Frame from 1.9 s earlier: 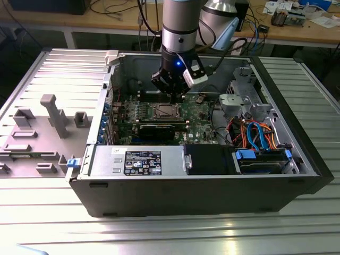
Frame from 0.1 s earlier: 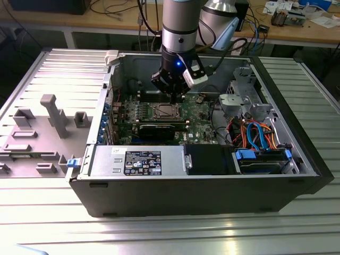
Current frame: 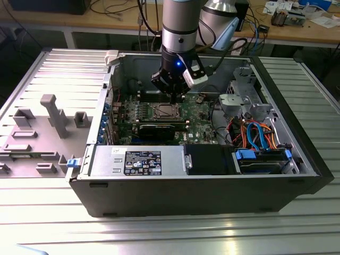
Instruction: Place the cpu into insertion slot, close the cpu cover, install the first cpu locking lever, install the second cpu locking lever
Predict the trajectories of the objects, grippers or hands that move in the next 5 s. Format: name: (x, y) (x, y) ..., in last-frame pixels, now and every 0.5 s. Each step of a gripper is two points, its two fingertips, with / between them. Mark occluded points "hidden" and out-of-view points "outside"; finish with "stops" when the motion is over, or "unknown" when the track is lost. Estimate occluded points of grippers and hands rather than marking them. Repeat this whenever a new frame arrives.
gripper: (173, 108)/(173, 108) (173, 108)/(172, 108) (171, 109)/(171, 109) (169, 111)/(169, 111) (169, 114)/(169, 114) (169, 115)/(169, 115) (169, 115)/(169, 115) (169, 115)/(169, 115) (167, 116)/(167, 116) (163, 118)/(163, 118) (162, 119)/(162, 119)

